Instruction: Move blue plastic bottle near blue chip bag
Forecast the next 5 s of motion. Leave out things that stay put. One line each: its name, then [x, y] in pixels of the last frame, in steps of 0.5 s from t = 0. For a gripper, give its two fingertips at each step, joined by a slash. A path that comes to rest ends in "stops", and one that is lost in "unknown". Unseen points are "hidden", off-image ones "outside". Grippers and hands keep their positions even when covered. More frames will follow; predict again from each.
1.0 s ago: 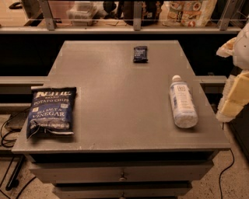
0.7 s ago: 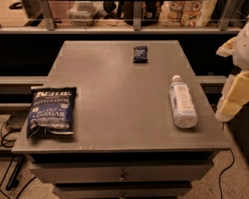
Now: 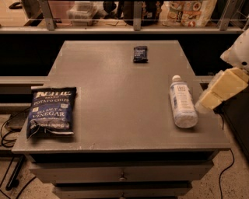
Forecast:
clear plastic bottle with blue and white label: [183, 103] [183, 103] [183, 103] [183, 103] [183, 103] [179, 102] [168, 98] [156, 94] [142, 89] [123, 97] [100, 106]
robot gripper with yellow fingers: [199, 108]/[222, 57] [193, 104]/[222, 59] [185, 105]/[218, 64] [166, 106]/[201, 77] [159, 110]/[192, 87] [155, 111]/[184, 92] [152, 106]/[172, 90] [146, 101]/[161, 86] [135, 96]/[148, 82] [116, 106]/[129, 90] [93, 116]/[106, 99]

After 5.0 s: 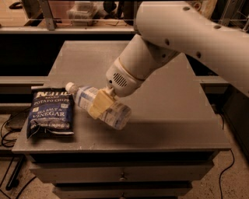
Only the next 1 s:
clear plastic bottle with blue and white label: [100, 106] [88, 108] [79, 108]
robot gripper with yellow fingers: [93, 116]/[106, 99] [80, 117]/[95, 101] [68, 118]/[87, 100]

